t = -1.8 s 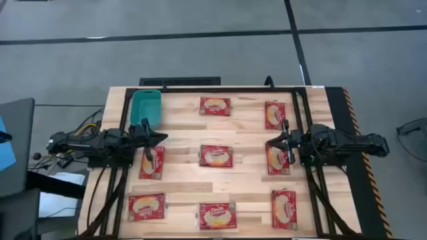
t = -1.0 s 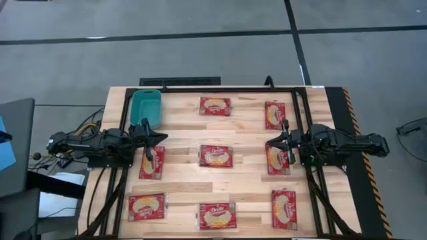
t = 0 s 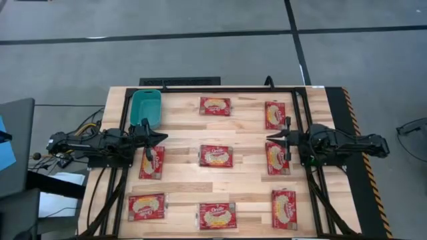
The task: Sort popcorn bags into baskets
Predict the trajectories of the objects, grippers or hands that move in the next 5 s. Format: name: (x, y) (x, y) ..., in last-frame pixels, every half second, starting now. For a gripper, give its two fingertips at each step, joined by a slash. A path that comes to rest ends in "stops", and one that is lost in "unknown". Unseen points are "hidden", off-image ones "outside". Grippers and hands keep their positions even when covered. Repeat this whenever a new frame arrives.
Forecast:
robot's left gripper: (168, 136)/(168, 136) (168, 136)/(168, 136) (167, 136)/(167, 136) (167, 136)/(167, 136) (165, 129)/(165, 129) (164, 127)/(164, 128) (160, 119)/(163, 124) (158, 114)/(161, 119) (163, 116)/(167, 123) (165, 114)/(170, 122) (171, 112)/(176, 121)
robot's right gripper: (267, 139)/(267, 137) (268, 147)/(267, 145) (270, 152)/(269, 150) (269, 153)/(268, 150) (268, 154)/(267, 152) (269, 131)/(269, 129) (269, 112)/(270, 110) (268, 111)/(269, 110) (259, 108)/(260, 107) (256, 106)/(261, 102) (254, 111)/(258, 106)

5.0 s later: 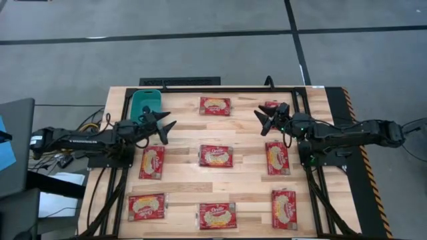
robot's left gripper: (171, 112)/(176, 121) (180, 112)/(186, 120) (192, 111)/(197, 119) (204, 108)/(210, 114) (202, 107)/(206, 114) (201, 105)/(204, 112) (201, 111)/(201, 111) (206, 113)/(206, 113) (210, 114)/(210, 114) (215, 118)/(215, 118) (216, 108)/(216, 108)
robot's right gripper: (254, 111)/(258, 106) (254, 111)/(258, 107) (254, 111)/(258, 107) (253, 116)/(256, 111) (252, 119)/(255, 115) (252, 119)/(255, 115) (252, 119)/(255, 115) (253, 120)/(255, 117) (253, 120)/(255, 118) (250, 122)/(253, 120) (241, 118)/(249, 118)

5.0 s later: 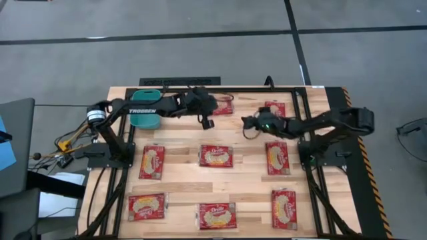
red popcorn bag: (218, 107) (218, 107) (216, 107) (219, 111) (222, 116) (221, 122) (218, 131) (217, 128) (215, 121) (211, 118) (209, 118)
robot's left gripper: (216, 108)/(216, 108) (207, 107)/(207, 107) (192, 107)/(195, 114) (190, 113)/(194, 120) (191, 111)/(195, 119) (213, 111)/(213, 121) (218, 115)/(216, 125) (217, 124)/(217, 125) (209, 118)/(209, 118) (202, 113)/(202, 113) (201, 116)/(201, 117)
robot's right gripper: (241, 118)/(249, 118) (229, 111)/(237, 111) (226, 113)/(232, 111) (226, 114)/(226, 114) (230, 110)/(230, 110) (228, 130)/(228, 130) (226, 127)/(226, 127) (224, 124)/(224, 122) (231, 120)/(234, 112) (228, 122)/(233, 114) (216, 121)/(219, 112)

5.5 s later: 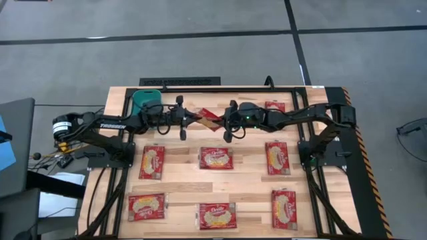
red popcorn bag: (209, 119) (211, 122) (213, 125) (213, 123) (213, 122) (213, 120) (195, 103) (157, 96) (142, 99) (136, 100) (136, 103)
robot's left gripper: (201, 116)/(201, 116) (201, 114)/(202, 122) (203, 117)/(203, 124) (203, 120)/(202, 123) (208, 115)/(208, 125) (213, 115)/(213, 115) (189, 101)/(189, 101) (152, 98)/(152, 98) (140, 104)/(140, 104) (136, 106)/(136, 106) (136, 106)/(137, 106)
robot's right gripper: (213, 121)/(213, 120) (219, 125)/(219, 124) (222, 125)/(222, 124) (223, 127)/(223, 126) (222, 125)/(222, 124) (222, 123)/(222, 120) (224, 115)/(228, 108) (222, 111)/(225, 105) stops

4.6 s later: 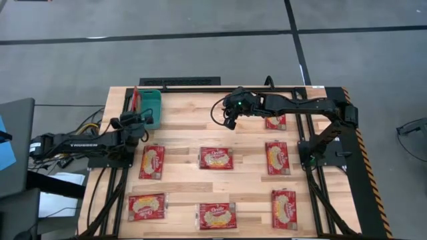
red popcorn bag: (135, 101) (137, 104) (141, 109) (149, 110) stops
red popcorn bag: (216, 158) (216, 158) (216, 158) (216, 158) (216, 158) (216, 158) (216, 158) (214, 159) (213, 154) (212, 143) (209, 135)
robot's left gripper: (135, 106)/(135, 106) (136, 106)/(137, 106) (133, 101)/(138, 101) (148, 99)/(152, 100) (181, 120)/(183, 124) (186, 117)/(189, 124) (180, 113)/(184, 119) (180, 114)/(184, 120) (184, 120)/(187, 126) (189, 127)/(190, 134) (191, 126)/(193, 136)
robot's right gripper: (222, 110)/(224, 106) (222, 110)/(224, 106) (222, 111)/(224, 106) (223, 115)/(225, 110) (220, 138)/(222, 133) (218, 146)/(221, 139) (212, 147)/(215, 140) (214, 157)/(216, 151) (217, 149)/(217, 148) (212, 136)/(212, 135) (210, 129)/(210, 128)

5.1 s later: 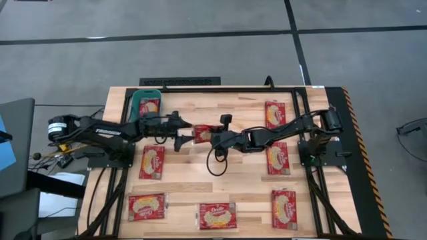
red popcorn bag: (209, 134) (202, 123) (196, 113) (181, 105) (152, 102) (135, 100) stops
robot's left gripper: (195, 126)/(196, 136) (202, 131)/(202, 134) (200, 124)/(200, 125) (163, 98)/(164, 98) (139, 103)/(139, 103) (134, 107)/(134, 107) (134, 110)/(135, 110) (132, 110)/(135, 110) (127, 105)/(133, 105) (126, 103)/(132, 103) (122, 99)/(129, 99)
robot's right gripper: (210, 129)/(210, 128) (210, 130)/(210, 129) (211, 127)/(212, 123) (214, 123)/(219, 114) (217, 119)/(222, 111) (217, 117)/(221, 110) (217, 117)/(221, 111) (218, 118)/(221, 111) (219, 120)/(222, 113) stops

